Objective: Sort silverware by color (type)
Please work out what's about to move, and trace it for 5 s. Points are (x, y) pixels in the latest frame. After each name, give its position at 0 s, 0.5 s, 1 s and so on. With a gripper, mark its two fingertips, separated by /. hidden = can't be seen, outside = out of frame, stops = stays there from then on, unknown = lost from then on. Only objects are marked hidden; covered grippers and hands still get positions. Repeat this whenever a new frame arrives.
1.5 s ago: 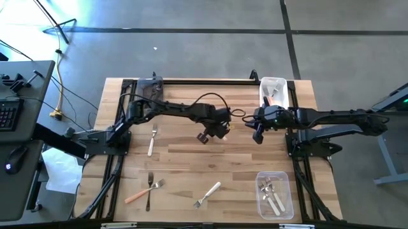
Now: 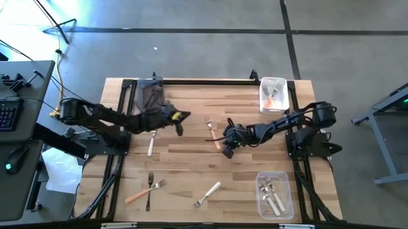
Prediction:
orange-handled fork: (213, 135) (212, 136) (211, 136) (212, 136) (213, 136) (229, 123) (251, 105) (265, 96) (272, 92) (271, 95) (269, 97)
robot's left gripper: (191, 113)/(191, 113) (179, 101)/(179, 101) (176, 101)/(176, 101) (176, 102)/(176, 102) (176, 101)/(176, 101) (176, 101)/(176, 101) (175, 102)/(175, 102) stops
robot's right gripper: (223, 143)/(223, 143) (210, 145)/(210, 145) (208, 129)/(213, 127) (207, 130)/(212, 128) (210, 129)/(211, 129) (213, 121)/(213, 121) (251, 96)/(252, 96) (271, 87)/(271, 87) (276, 84)/(277, 84) (275, 90)/(275, 90) (272, 94)/(273, 94)

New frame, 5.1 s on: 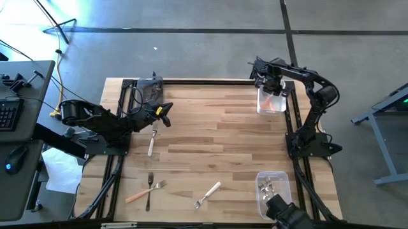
robot's left gripper: (173, 104)/(173, 104) (173, 103)/(173, 103) (173, 104)/(173, 104) (174, 109)/(174, 109) (184, 117)/(184, 117) (175, 126)/(175, 126) (145, 112)/(145, 112) (144, 111)/(144, 111) (151, 110)/(151, 110) (158, 113)/(158, 113) (172, 131)/(172, 131)
robot's right gripper: (272, 94)/(275, 95) (268, 86)/(272, 86) (267, 98)/(267, 98) (251, 84)/(251, 84) (230, 92)/(230, 92) (231, 95)/(231, 95) (230, 97)/(230, 97) (230, 97)/(230, 97) (230, 97)/(230, 97) (221, 112)/(221, 112) (209, 158)/(209, 158)

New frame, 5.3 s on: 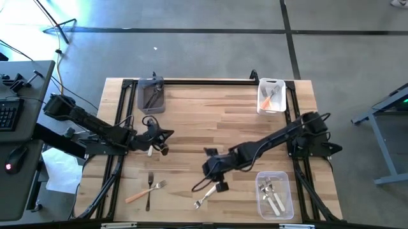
white-handled fork: (208, 195) (208, 195) (208, 195) (208, 195) (208, 192) (216, 183) (227, 178) stops
robot's right gripper: (206, 177)/(204, 172) (207, 191)/(204, 182) (214, 196)/(211, 187) (215, 192)/(212, 183) (215, 188)/(214, 186) (221, 182)/(220, 181) (242, 180)/(242, 180) (222, 183)/(224, 178) (219, 181)/(221, 173) stops

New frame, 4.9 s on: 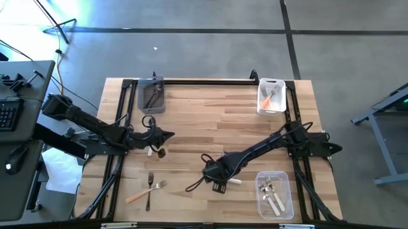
white-handled fork: (224, 179) (227, 178) (231, 178) (233, 177) hidden hidden (237, 211) stops
robot's right gripper: (218, 179)/(220, 171) (221, 177)/(221, 174) (224, 176)/(224, 176) (235, 178)/(235, 178) (262, 177)/(262, 177) (256, 182)/(256, 182) (247, 204)/(248, 203) (249, 202)/(249, 202) (246, 182)/(246, 182) (247, 200)/(247, 200) (247, 207)/(247, 207)

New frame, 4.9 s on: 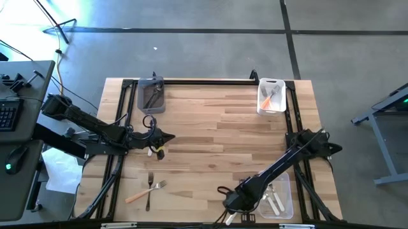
white-handled fork: (237, 211) (237, 211) (237, 211) (238, 210) (238, 205) (239, 203) stops
robot's right gripper: (246, 207)/(246, 207) (245, 187)/(245, 187) (243, 206)/(243, 206) (243, 192)/(243, 192) (238, 189)/(238, 189) (238, 197)/(243, 193) (238, 195)/(243, 192) (237, 195)/(241, 192) (235, 195)/(239, 191) (234, 194)/(237, 190) (242, 194)/(243, 193)

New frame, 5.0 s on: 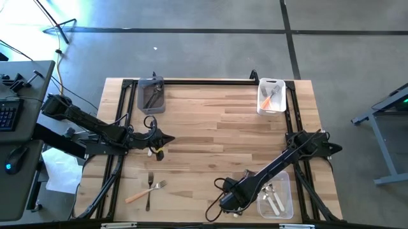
white-handled fork: (239, 200) (239, 200) (239, 200) (239, 200) (240, 199) (241, 197) (241, 197) (241, 197) (246, 195) (251, 193) (258, 196)
robot's right gripper: (242, 194)/(243, 193) (248, 193)/(248, 193) (252, 193)/(252, 193) (251, 194)/(251, 194) (240, 184)/(240, 184) (231, 182)/(231, 182) (232, 197)/(234, 191) (234, 196)/(235, 192) (233, 191)/(233, 191) (241, 189)/(241, 189) (269, 186)/(269, 186)

